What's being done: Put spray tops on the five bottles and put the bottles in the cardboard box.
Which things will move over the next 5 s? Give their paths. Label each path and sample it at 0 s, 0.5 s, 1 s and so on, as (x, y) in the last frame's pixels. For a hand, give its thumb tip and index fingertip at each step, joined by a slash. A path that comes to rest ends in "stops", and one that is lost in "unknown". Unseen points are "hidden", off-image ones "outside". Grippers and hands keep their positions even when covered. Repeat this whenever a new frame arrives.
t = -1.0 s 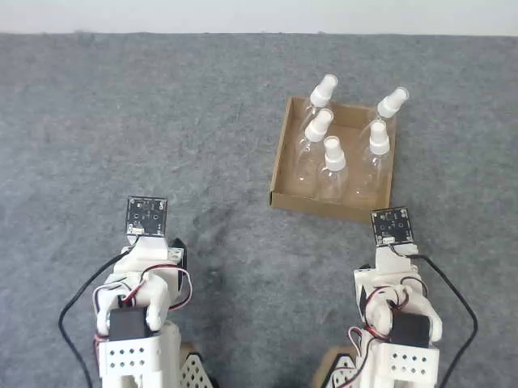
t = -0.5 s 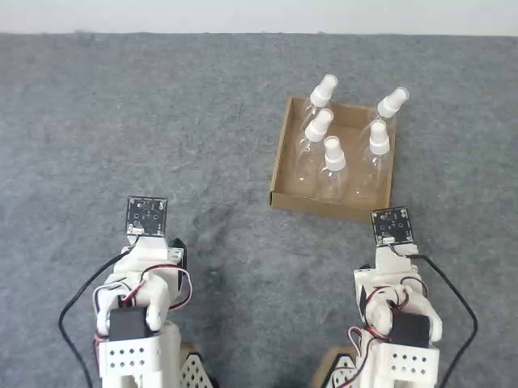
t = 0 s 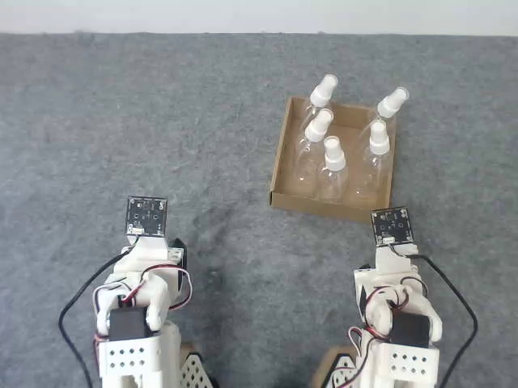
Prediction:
white spray top with tube: (318, 103) (318, 103) (318, 103) (318, 103) (318, 103) (318, 103) (317, 103) (311, 100) (287, 83) (240, 130) (198, 195)
white spray top with tube: (313, 139) (313, 139) (313, 139) (313, 139) (313, 139) (313, 139) hidden hidden hidden hidden (215, 223)
white spray top with tube: (333, 164) (333, 164) (333, 164) (333, 164) (333, 164) hidden hidden hidden (286, 61) hidden hidden
white spray top with tube: (384, 113) (384, 113) (384, 113) (384, 113) (384, 113) (384, 113) (367, 108) (351, 96) (377, 77) (318, 114) (240, 175)
white spray top with tube: (377, 150) (377, 150) (377, 150) (377, 150) (377, 150) (377, 150) (375, 141) (375, 122) (385, 85) (333, 121) (268, 188)
clear plastic bottle: (310, 128) (310, 128) (310, 128) (310, 128) (310, 128) hidden hidden hidden hidden hidden (315, 113)
clear plastic bottle: (372, 137) (372, 137) (372, 137) (372, 137) (372, 137) (372, 137) (359, 136) (341, 133) (336, 133) (337, 133) (341, 132)
clear plastic bottle: (307, 164) (307, 164) (307, 164) (307, 164) (307, 164) hidden hidden hidden hidden hidden (317, 157)
clear plastic bottle: (330, 184) (330, 184) (330, 184) (330, 184) (330, 184) hidden hidden hidden (337, 162) (335, 166) (332, 171)
clear plastic bottle: (371, 174) (371, 174) (371, 174) (371, 174) (371, 174) hidden hidden (369, 162) stops
hand on the left: outside outside outside outside outside (380, 162)/(296, 109) (362, 144)/(310, 96) (333, 113)/(321, 73) (306, 70)/(279, 48) (267, 110)/(234, 89) (233, 184)/(195, 158)
hand on the right: outside outside outside outside outside (392, 153)/(375, 82) (383, 149)/(370, 94) (373, 136)/(364, 103) (381, 98)/(373, 71) (335, 132)/(316, 105) (271, 190)/(245, 162)

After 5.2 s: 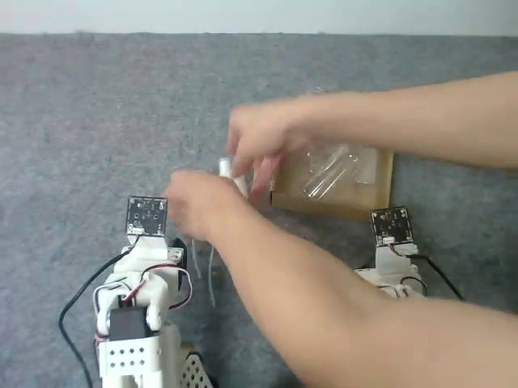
clear plastic bottle: (316, 118) (321, 116) (335, 101) (369, 128) (422, 212) (404, 206) stops
clear plastic bottle: (342, 132) (348, 124) (358, 99) (409, 119) (459, 213) (432, 224) stops
clear plastic bottle: (317, 157) hidden (322, 149) (301, 171) (275, 226) (272, 231) stops
clear plastic bottle: (331, 172) (342, 167) (346, 163) (330, 179) (305, 235) (306, 241) stops
clear plastic bottle: (367, 158) (367, 158) (367, 158) (367, 158) (367, 158) (361, 173) (348, 210) (337, 239) stops
hand on the left: (227, 202)/(183, 178) (350, 174)/(290, 92) (354, 162)/(335, 91) (338, 173)/(292, 109) (336, 194)/(280, 149) (369, 148)/(353, 127) outside outside outside outside outside
hand on the right: (255, 200)/(235, 173) (359, 151)/(316, 79) (347, 116)/(337, 79) (420, 144)/(409, 95) (454, 209)/(442, 181) (417, 201)/(421, 179) outside outside outside outside outside

